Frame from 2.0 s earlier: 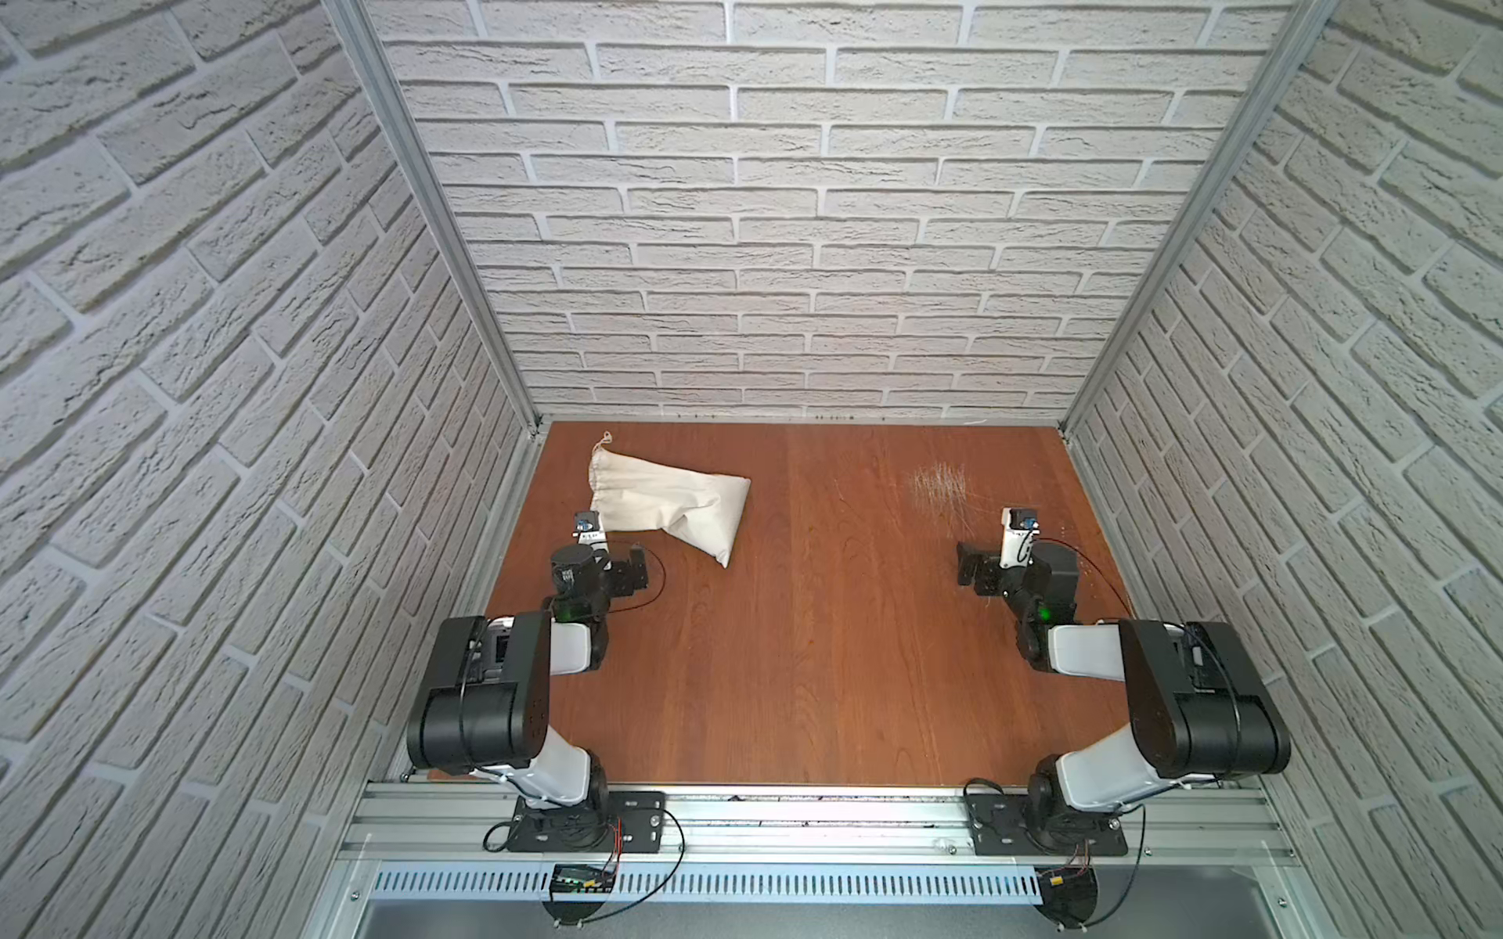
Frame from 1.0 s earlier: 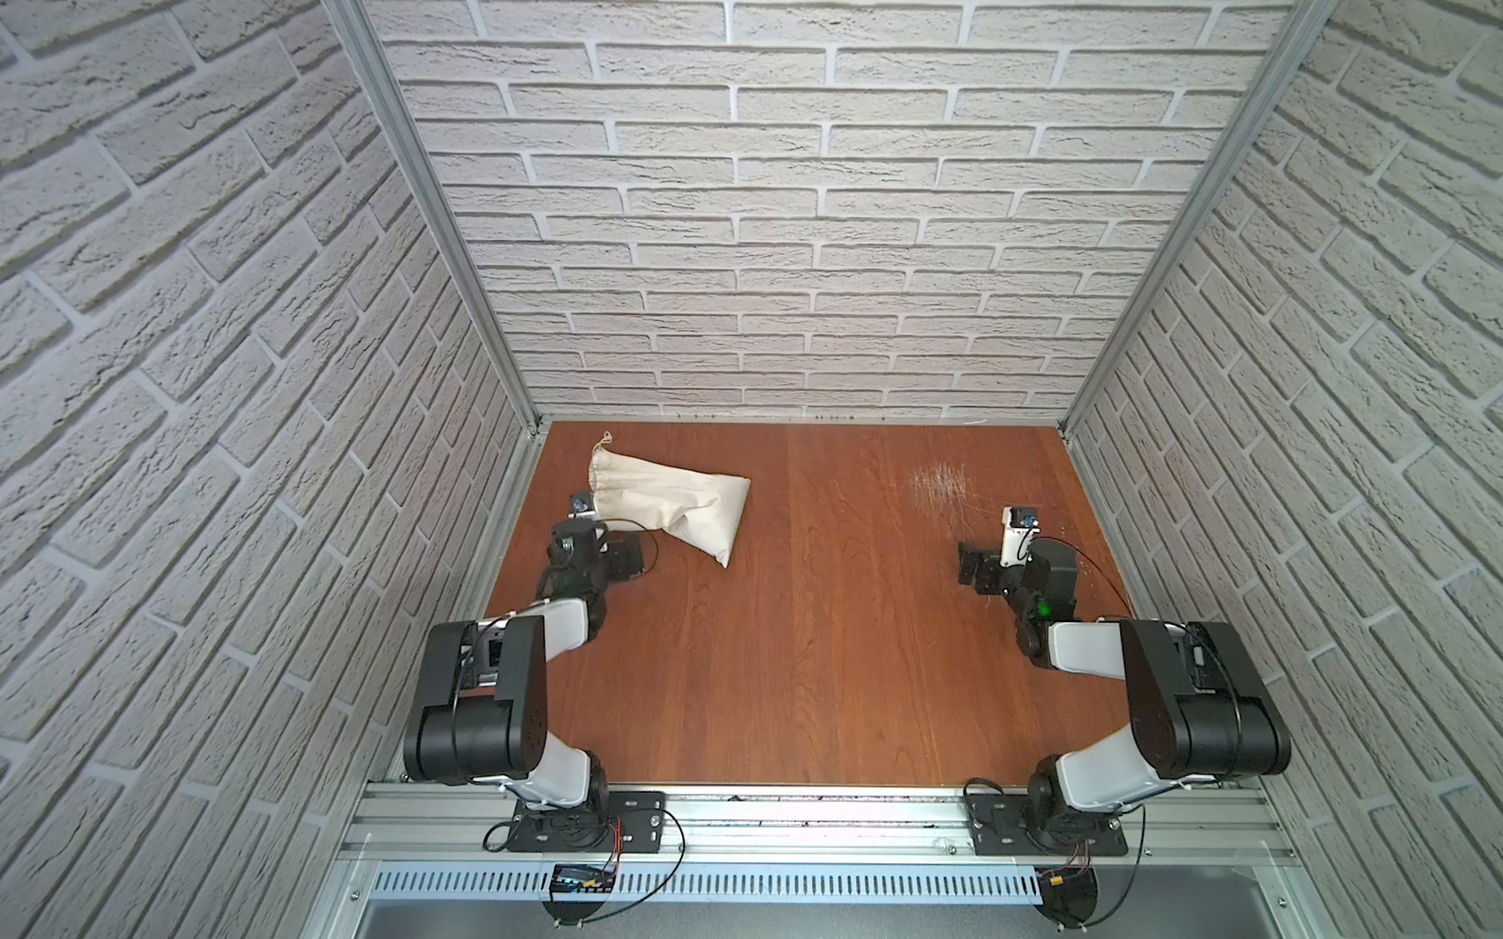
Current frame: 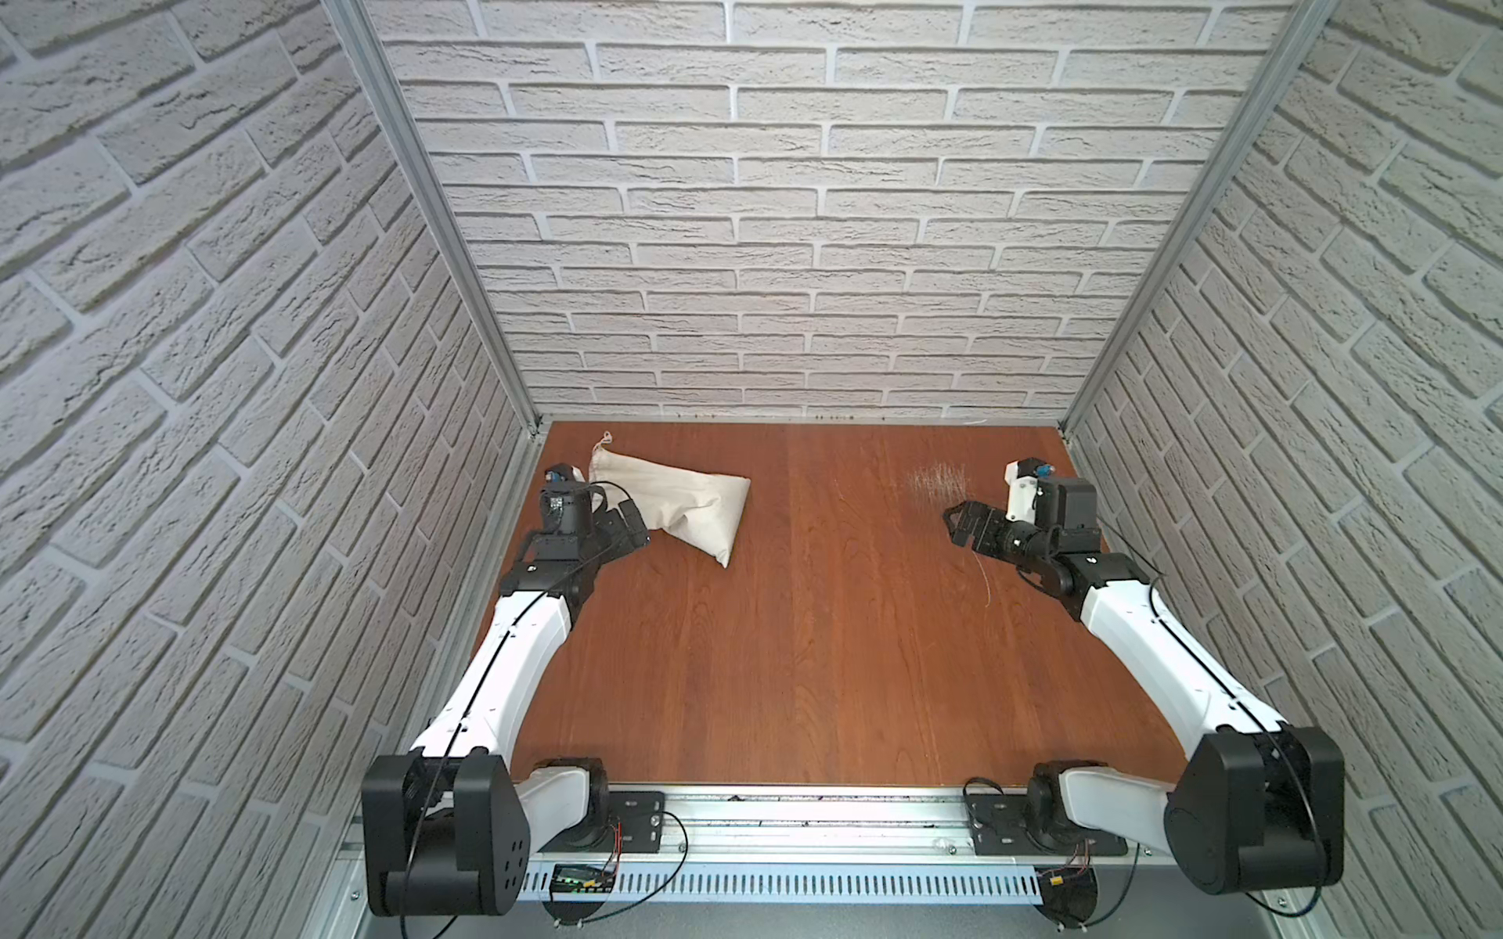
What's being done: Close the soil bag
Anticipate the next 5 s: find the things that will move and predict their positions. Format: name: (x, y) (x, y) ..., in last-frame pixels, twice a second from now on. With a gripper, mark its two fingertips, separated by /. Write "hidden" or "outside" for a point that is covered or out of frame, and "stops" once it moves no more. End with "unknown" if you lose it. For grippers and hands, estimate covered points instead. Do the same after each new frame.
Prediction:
beige drawstring soil bag: (669, 500) (669, 500) (669, 500) (669, 500) (671, 500) (678, 500) (710, 505) (771, 518) (777, 527) stops
robot's left gripper: (588, 538)/(640, 515) (599, 542)/(651, 520) (613, 555)/(661, 529) (663, 537)/(708, 513) (672, 528)/(716, 505) (700, 519)/(723, 508) (736, 509)/(745, 506) (800, 531)/(810, 530) (716, 539)/(763, 524) (668, 561)/(709, 538) (688, 552)/(724, 533)
robot's right gripper: (944, 515)/(991, 530) (910, 518)/(956, 523) (866, 530)/(912, 528) (866, 536)/(912, 533) (867, 539)/(914, 535) (870, 538)/(918, 533) (870, 536)/(918, 532) (876, 542)/(924, 539) (866, 544)/(913, 542) (845, 552)/(892, 545) (846, 555)/(894, 547)

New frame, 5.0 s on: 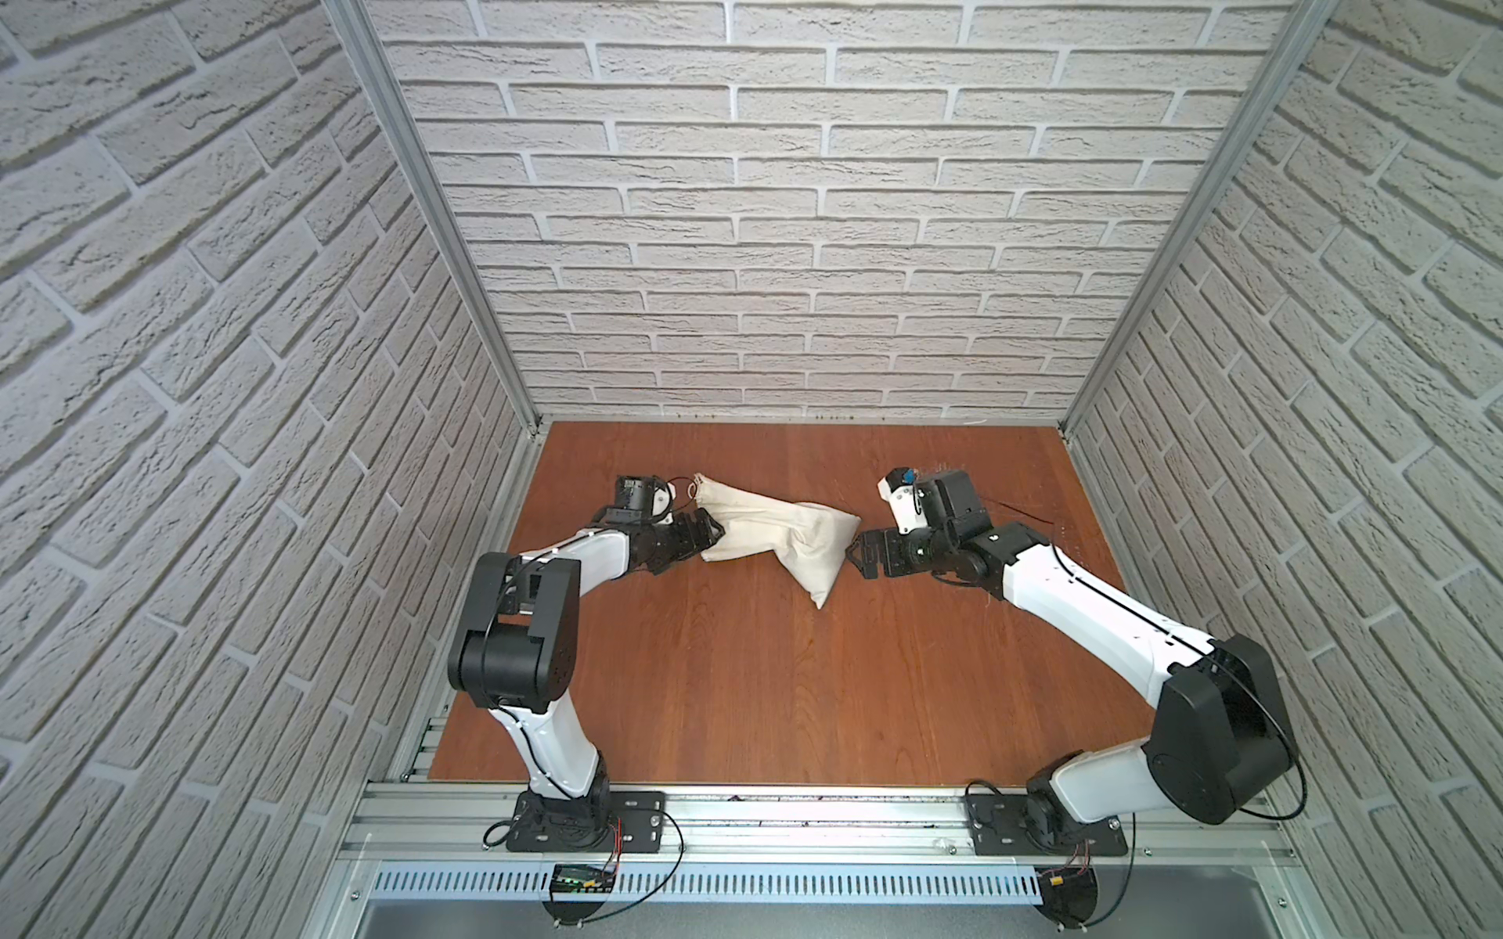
beige drawstring soil bag: (780, 531) (780, 531) (784, 533) (793, 535) (807, 540) (819, 546) stops
robot's left gripper: (688, 552)/(724, 533) (706, 540)/(730, 529) (721, 538)/(722, 537) (744, 523)/(745, 523) (782, 508)/(784, 508) (817, 521)/(819, 521) (835, 506)/(836, 506) (844, 508)/(845, 508) (843, 508)/(845, 508) (844, 509)/(846, 509) (816, 499)/(865, 502)
robot's right gripper: (846, 555)/(894, 547) (846, 555)/(894, 547) (846, 555)/(893, 547) (839, 549)/(884, 543) (834, 545)/(878, 540) (847, 530)/(889, 529) (815, 578)/(853, 554) (804, 550)/(838, 521) (815, 528)/(816, 527) (818, 531)/(820, 530) (832, 526)/(834, 525)

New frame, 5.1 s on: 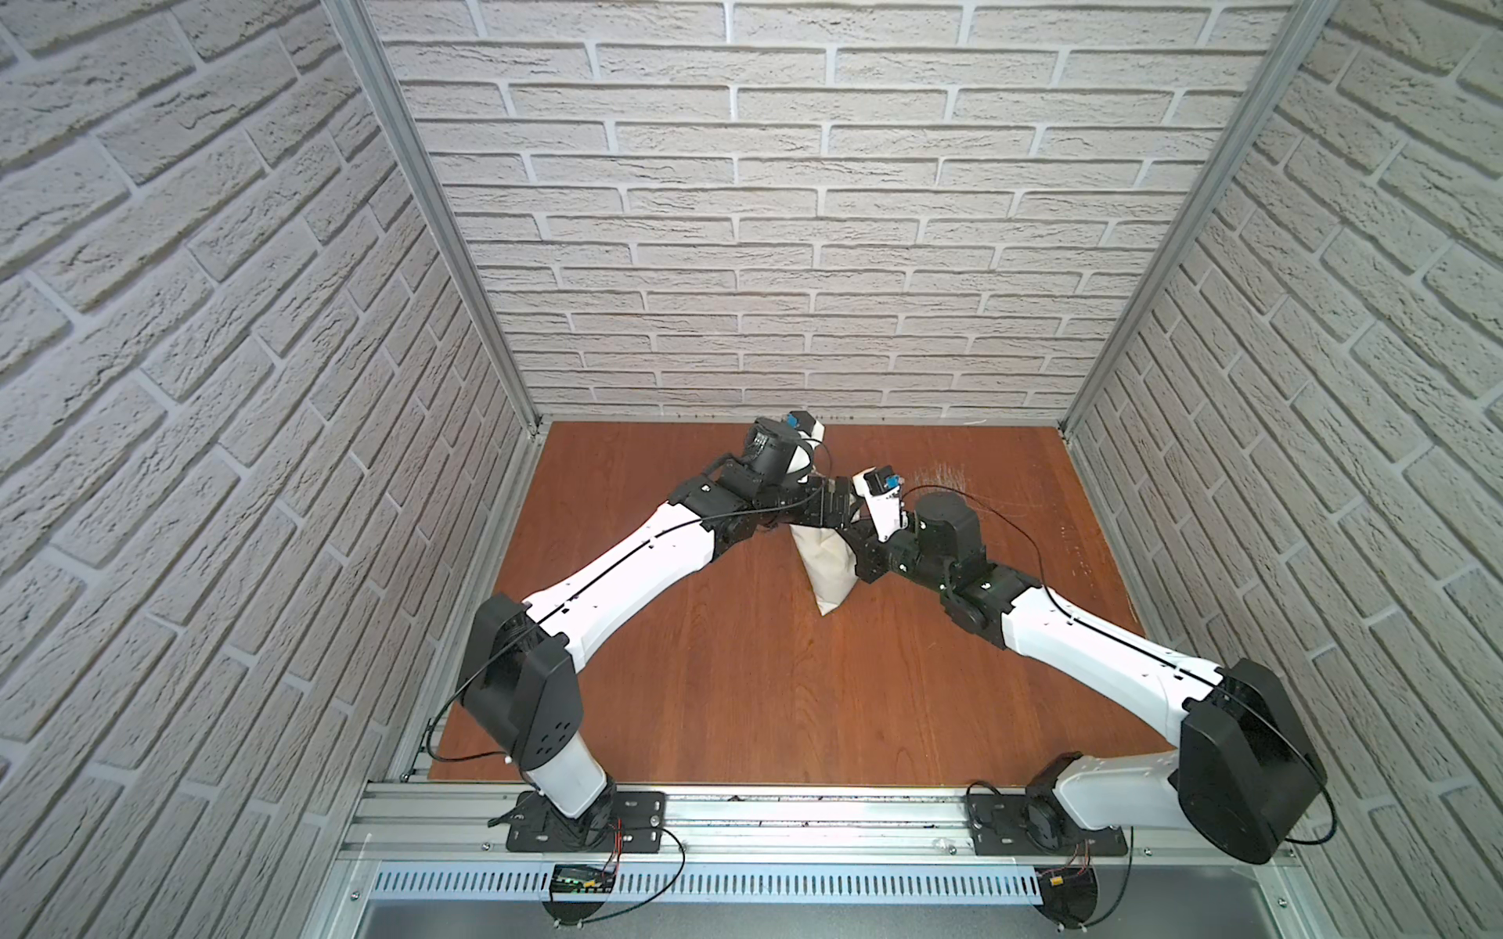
robot's left gripper: (813, 495)/(863, 499) (789, 457)/(844, 472) (759, 503)/(813, 508) (766, 511)/(818, 499) (778, 522)/(827, 500) (789, 523)/(823, 506) (810, 520)/(811, 519) (818, 517)/(819, 517) stops
robot's right gripper: (833, 527)/(836, 526) (841, 534)/(842, 532) (846, 536)/(848, 535) (845, 540)/(847, 538) (845, 540)/(847, 539) (844, 540)/(847, 539) (845, 543)/(847, 541) (858, 497)/(890, 482) (840, 512)/(869, 498) (829, 513)/(859, 495) (839, 475)/(841, 474)

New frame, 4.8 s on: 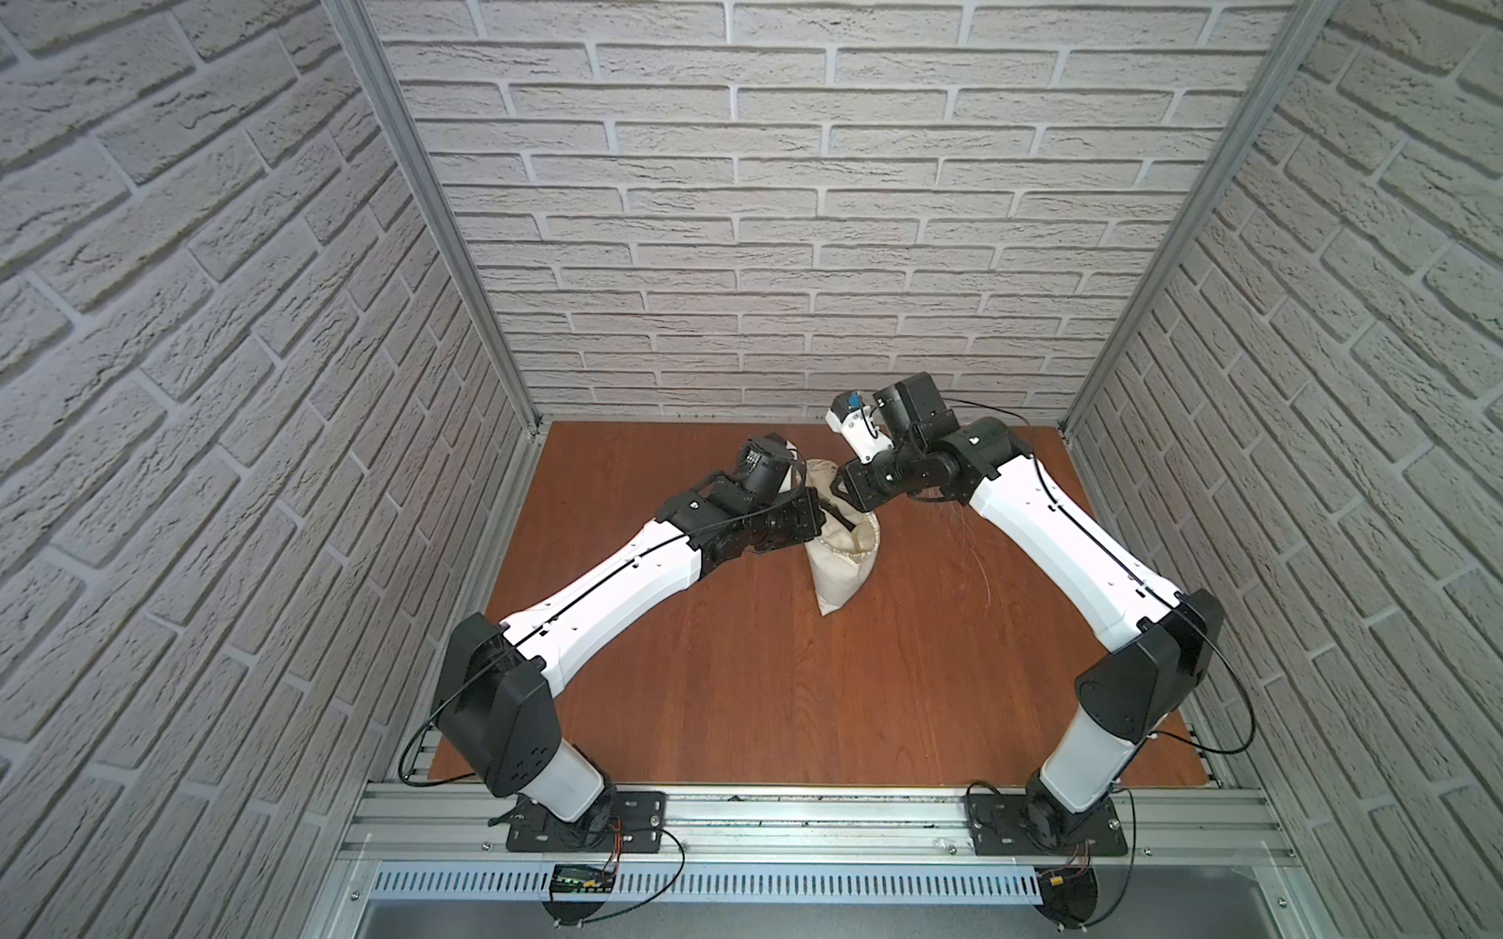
beige drawstring soil bag: (841, 538) (834, 526) (803, 512) (815, 534) (827, 556) (829, 559) (829, 559) (825, 557) (821, 556) (818, 555) (798, 535)
robot's left gripper: (827, 520)/(827, 520) (794, 505)/(794, 504) (779, 458)/(780, 457) (786, 510)/(787, 509) (809, 505)/(810, 505) (810, 505)/(811, 505) (807, 511)/(816, 510) (789, 525)/(841, 519) (797, 538)/(817, 534) (805, 537)/(806, 537) (757, 460)/(758, 460)
robot's right gripper: (832, 490)/(849, 481) (846, 467)/(849, 466) (864, 460)/(867, 459) (861, 540)/(868, 540) (851, 501)/(891, 485) (855, 529)/(892, 508) (864, 517)/(867, 515) (854, 513)/(857, 512) (850, 513)/(852, 511) (851, 512)/(854, 511) (866, 476)/(869, 475)

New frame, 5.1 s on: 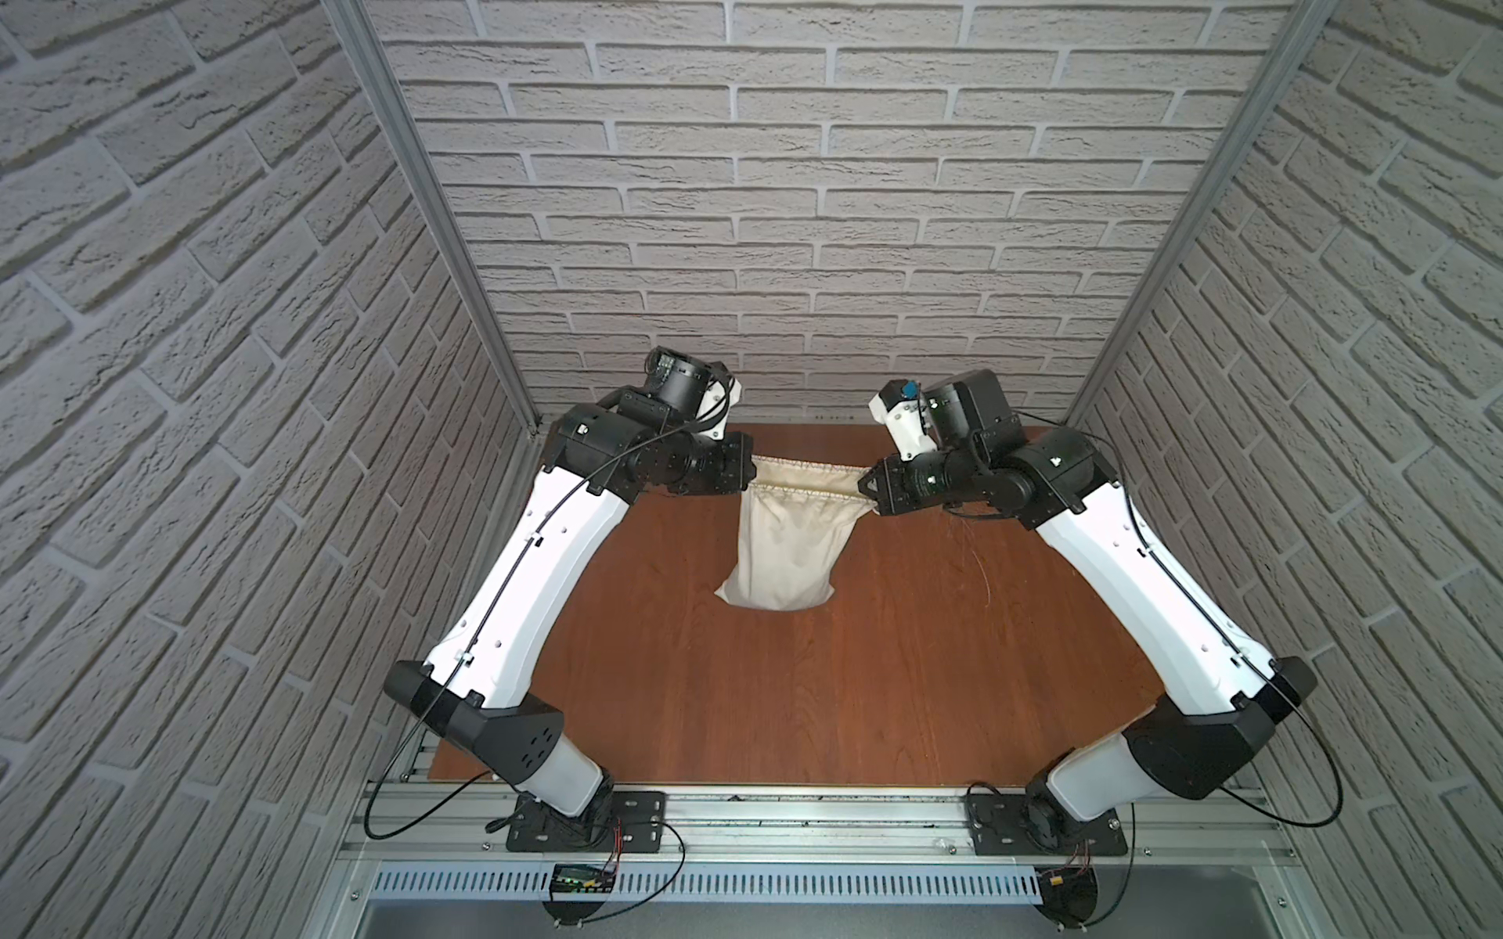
robot's left gripper: (755, 474)/(756, 474) (750, 505)/(751, 504) (763, 502)/(765, 502) (757, 503)/(758, 502) stops
robot's right gripper: (863, 486)/(866, 485) (858, 504)/(861, 503) (879, 512)/(883, 512) (885, 509)/(888, 509) (916, 493)/(918, 493) (884, 524)/(909, 528) (869, 504)/(889, 511) (888, 503)/(910, 511) (871, 509)/(886, 516) (861, 519)/(867, 522) (906, 494)/(908, 494)

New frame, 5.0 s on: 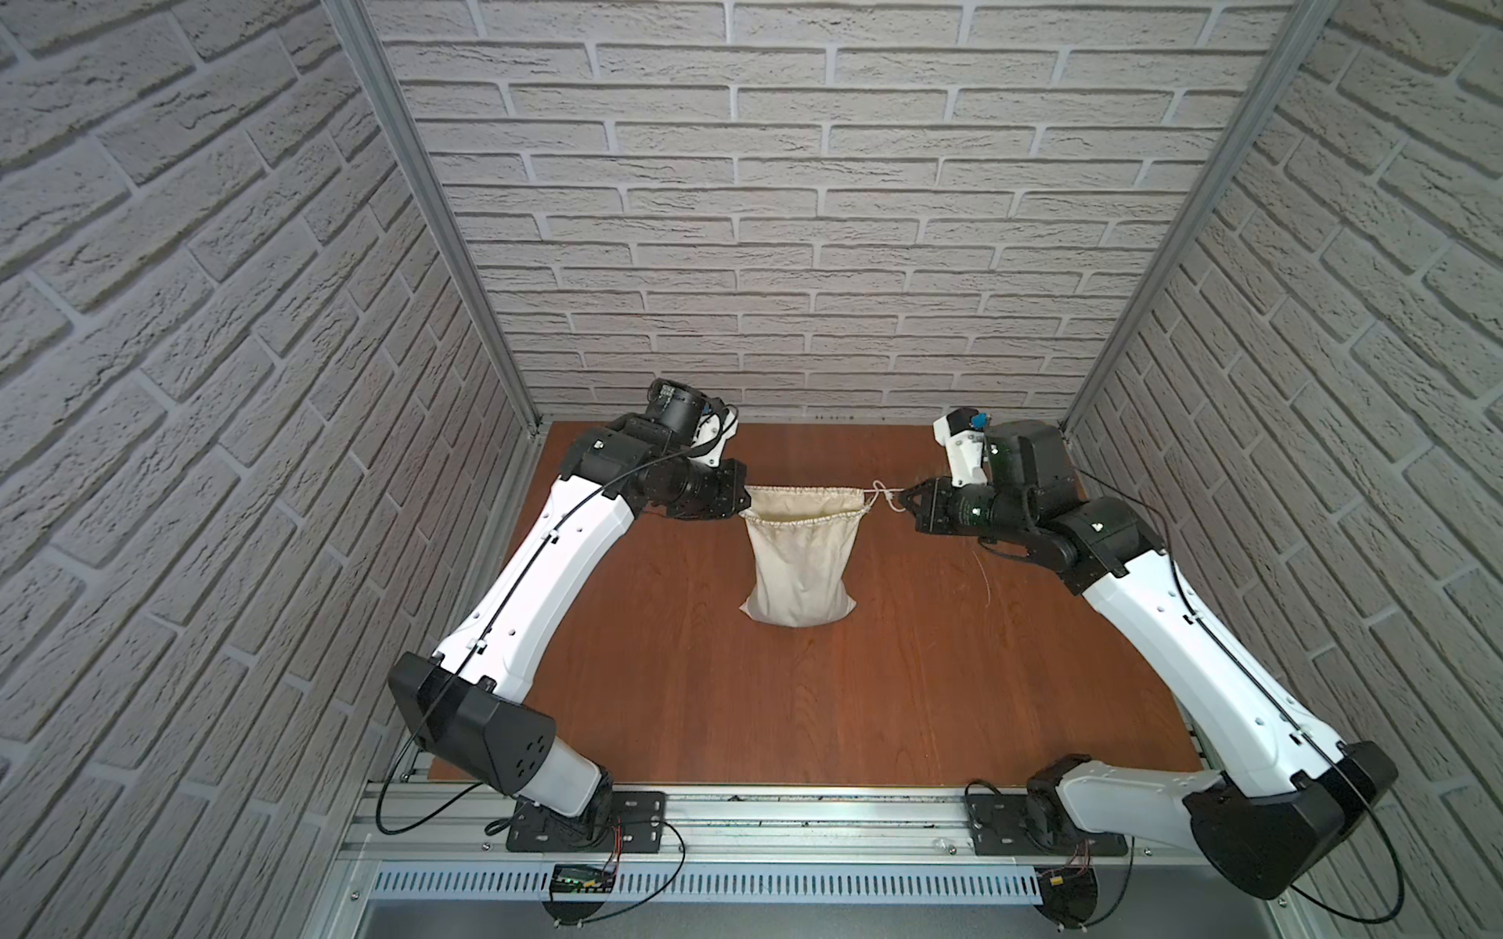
robot's right gripper: (903, 497)/(905, 497) (894, 473)/(897, 472) (879, 464)/(884, 461) (894, 477)/(928, 473) (863, 476)/(884, 478) (870, 517)/(889, 524) (866, 494)/(878, 503) (865, 497)/(874, 504) (861, 498)/(871, 506) (846, 509)/(857, 515) (858, 500)/(859, 501)

